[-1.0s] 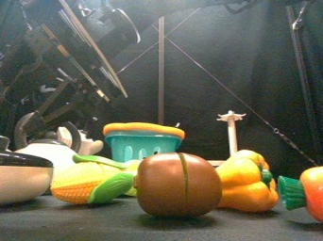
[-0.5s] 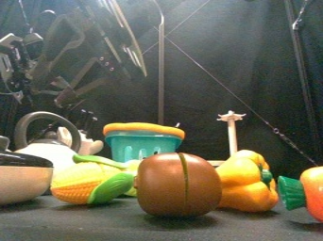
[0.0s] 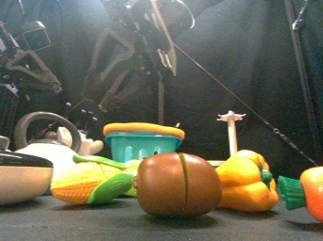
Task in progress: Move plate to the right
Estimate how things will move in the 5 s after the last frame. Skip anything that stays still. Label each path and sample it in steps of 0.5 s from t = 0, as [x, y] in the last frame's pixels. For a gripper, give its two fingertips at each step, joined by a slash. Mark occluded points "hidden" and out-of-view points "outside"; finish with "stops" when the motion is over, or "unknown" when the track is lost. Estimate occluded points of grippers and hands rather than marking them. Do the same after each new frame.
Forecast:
left gripper: [61, 88]/[57, 93] [47, 87]/[42, 92] [49, 99]/[44, 103] [51, 110]/[46, 115] [55, 115]/[52, 121] [67, 92]/[71, 110] [70, 83]/[75, 102] stops
right gripper: [86, 98]/[102, 110] [104, 117]/[118, 123] [119, 120]/[131, 125] [134, 123]/[144, 127] [154, 133]/[164, 136] [186, 164]/[197, 164] [187, 170]/[198, 169] [190, 182]/[199, 179] [196, 183]/[201, 180] [218, 183]/[223, 180] [222, 182]/[228, 179]

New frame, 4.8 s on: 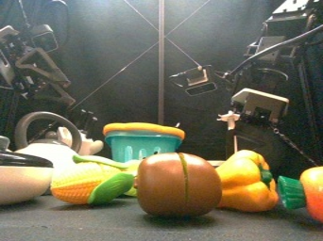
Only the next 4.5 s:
right gripper: [236, 183]/[241, 180] [201, 179]/[209, 176] [167, 176]/[177, 173] [158, 180]/[168, 177] [162, 184]/[172, 181] [191, 184]/[199, 181] [219, 181]/[227, 179] [225, 172]/[233, 171] [239, 181]/[244, 178] [250, 188]/[253, 183]

